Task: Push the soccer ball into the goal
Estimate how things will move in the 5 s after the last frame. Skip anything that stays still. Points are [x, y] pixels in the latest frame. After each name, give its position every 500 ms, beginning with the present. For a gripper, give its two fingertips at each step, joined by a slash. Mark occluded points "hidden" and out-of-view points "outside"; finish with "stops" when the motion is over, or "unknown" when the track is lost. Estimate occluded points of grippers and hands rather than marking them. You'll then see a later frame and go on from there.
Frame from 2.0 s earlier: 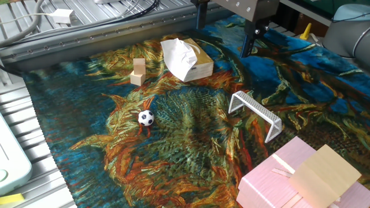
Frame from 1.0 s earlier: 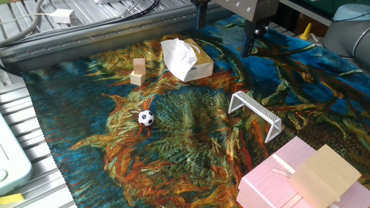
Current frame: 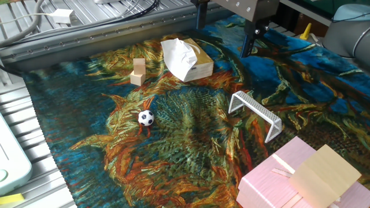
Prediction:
gripper: [245, 48]/[202, 23] [239, 36]/[237, 34] [257, 38]/[254, 37] [255, 39]/[252, 37] [249, 24]/[247, 22] [251, 20]/[249, 18] [249, 28]/[247, 26] [247, 27]/[245, 25] [250, 25]/[249, 23] [228, 23]/[227, 20] [231, 22]/[229, 20]

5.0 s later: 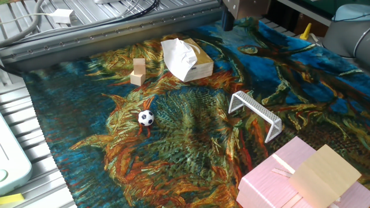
gripper: [230, 22]/[228, 20] [235, 29]/[234, 27] [239, 32]/[237, 30] [240, 33]/[238, 31] [240, 34]/[238, 32] [241, 31]/[239, 29] [238, 27]/[236, 25] [240, 25]/[239, 23] [242, 26]/[241, 24] [241, 26]/[240, 24] [233, 31]/[231, 29]

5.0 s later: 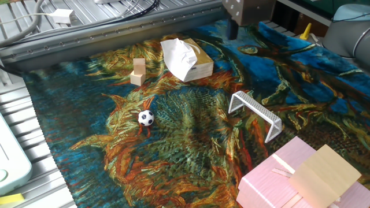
gripper: [233, 31]/[232, 29] [224, 33]/[222, 31] [222, 42]/[221, 40] [221, 43]/[220, 41] [205, 39]/[203, 37] [178, 30]/[177, 28] [148, 23]/[147, 21] [127, 23]/[126, 21] [124, 31]/[123, 29] [122, 32]/[121, 30] [131, 31]/[130, 29]

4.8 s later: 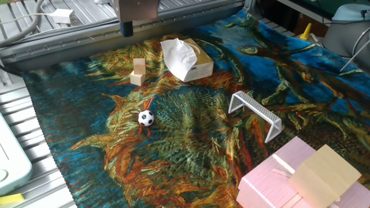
gripper: [128, 31]/[127, 28] [130, 33]/[129, 31] [121, 29]/[120, 27] [121, 34]/[120, 31] [115, 56]/[114, 53] [111, 79]/[110, 76] [113, 98]/[112, 95] [114, 107]/[113, 104] [115, 112]/[115, 109] [117, 116]/[117, 113] [122, 118]/[122, 115]

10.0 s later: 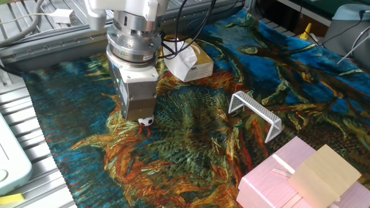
black and white soccer ball: [146, 118] [146, 118] [150, 118] [154, 116] [153, 117] [154, 117] [158, 117] [163, 117] stops
gripper: [129, 114]/[128, 112] [134, 115]/[134, 113] [142, 117]/[141, 115] [147, 117]/[146, 115] [146, 107]/[145, 105] [146, 109]/[145, 107] [149, 112]/[148, 110] [156, 116]/[155, 114] [157, 115]/[156, 113] [154, 107]/[153, 105] [156, 104]/[155, 102]

